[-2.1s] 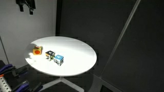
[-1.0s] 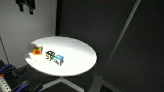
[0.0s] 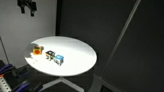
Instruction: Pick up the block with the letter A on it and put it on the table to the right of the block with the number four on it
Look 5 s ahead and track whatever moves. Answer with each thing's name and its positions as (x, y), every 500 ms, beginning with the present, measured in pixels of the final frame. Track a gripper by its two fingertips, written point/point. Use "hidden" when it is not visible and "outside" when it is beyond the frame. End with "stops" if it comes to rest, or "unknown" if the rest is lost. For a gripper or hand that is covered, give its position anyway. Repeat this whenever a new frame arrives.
gripper: (32, 16)/(23, 14) (36, 19)/(27, 16) (38, 21)/(30, 18) (42, 25)/(34, 23) (47, 32)/(41, 29) (50, 38)/(45, 35) (51, 43)/(46, 40) (51, 43)/(46, 40) (51, 44)/(46, 41) (51, 47)/(46, 44) (52, 50)/(47, 47)

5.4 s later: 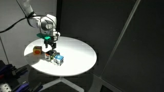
black-topped letter A block: (50, 55) (50, 55) (50, 55) (50, 55) (50, 55) (50, 55) (50, 55) (50, 54) (49, 52) (48, 52) (47, 52)
gripper: (53, 51)/(47, 48) (53, 52)/(47, 49) (53, 54)/(47, 51) (53, 54)/(47, 51) (53, 55)/(47, 52) (53, 56)/(47, 53) (52, 56)/(48, 54) (51, 54)/(49, 53) (51, 51)/(49, 51) (49, 51)/(47, 50) (48, 51)/(46, 51)

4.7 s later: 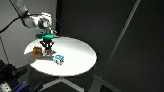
black-topped letter A block: (47, 52) (47, 52) (47, 52) (47, 51) (47, 49) (47, 47) (49, 47) (51, 48) (54, 50) (57, 52) (60, 54)
gripper: (49, 51)/(47, 51) (48, 51)/(46, 50) (48, 51)/(46, 51) (48, 50)/(46, 50) (48, 47)/(46, 48) (48, 45)/(46, 46) (50, 45)/(48, 45) (53, 46)/(51, 46) (55, 47)/(54, 48) (58, 50)/(57, 50) (62, 52)/(60, 52)

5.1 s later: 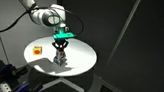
black-topped letter A block: (61, 54) (65, 54) (67, 54) (67, 56) (67, 57) (67, 58) (68, 58) (66, 64) stops
gripper: (62, 52)/(60, 53) (66, 52)/(64, 53) (69, 52)/(67, 53) (69, 54)/(68, 55) (68, 56)/(67, 56) (69, 56)/(67, 56) (70, 55)/(66, 56) (72, 53)/(64, 55) (72, 52)/(63, 53) (66, 49)/(57, 49) (60, 47)/(50, 47)

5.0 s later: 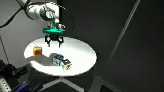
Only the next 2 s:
gripper: (60, 47)/(50, 47) (53, 44)/(43, 43) (47, 39)/(36, 38) (44, 35)/(32, 33) (41, 33)/(32, 30)

